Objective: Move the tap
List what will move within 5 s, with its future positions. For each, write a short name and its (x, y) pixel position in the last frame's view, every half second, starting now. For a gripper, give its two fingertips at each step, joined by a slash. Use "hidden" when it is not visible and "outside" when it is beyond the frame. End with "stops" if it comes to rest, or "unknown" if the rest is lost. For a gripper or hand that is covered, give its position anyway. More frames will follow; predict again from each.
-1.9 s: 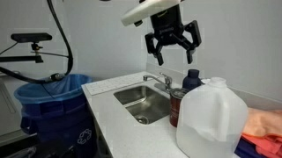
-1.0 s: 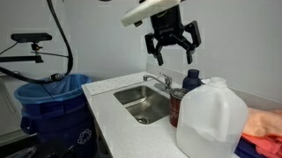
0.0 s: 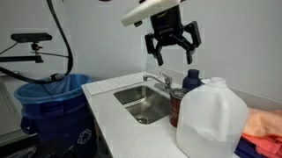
gripper: (189, 64)/(162, 65) (187, 65)/(160, 66) (187, 64)/(160, 66) (185, 65)/(159, 66) (169, 61)/(149, 61) (168, 68)/(150, 67) (174, 75)/(157, 74) (174, 75)/(157, 74) (173, 82)/(158, 80) (176, 80)/(161, 78) (178, 76)/(164, 74)

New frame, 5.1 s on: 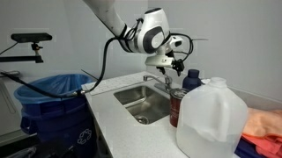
gripper: (178, 75)/(164, 74) (182, 74)/(169, 72) (181, 77)/(167, 74) (173, 80)/(159, 77) (175, 77)/(161, 75) (181, 73)/(168, 72) (182, 73)/(168, 72) (180, 73)/(167, 72) (174, 72)/(161, 70) (166, 76)/(153, 73) (160, 83)/(148, 79)

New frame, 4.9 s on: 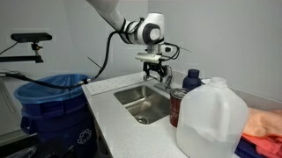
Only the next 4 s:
chrome tap: (161, 80) (161, 80) (163, 81) (164, 81) (167, 82) (169, 82) stops
dark blue bottle: (192, 90) (192, 90) (192, 90) (192, 90) (212, 107) (233, 126) (243, 135) stops
gripper: (161, 82)/(149, 78) (159, 85)/(147, 82) (163, 85)/(151, 83) (170, 85)/(157, 86) (214, 96)/(194, 96) (243, 91)/(218, 91) (213, 80)/(194, 79) (210, 66)/(191, 66) (195, 56)/(178, 57)

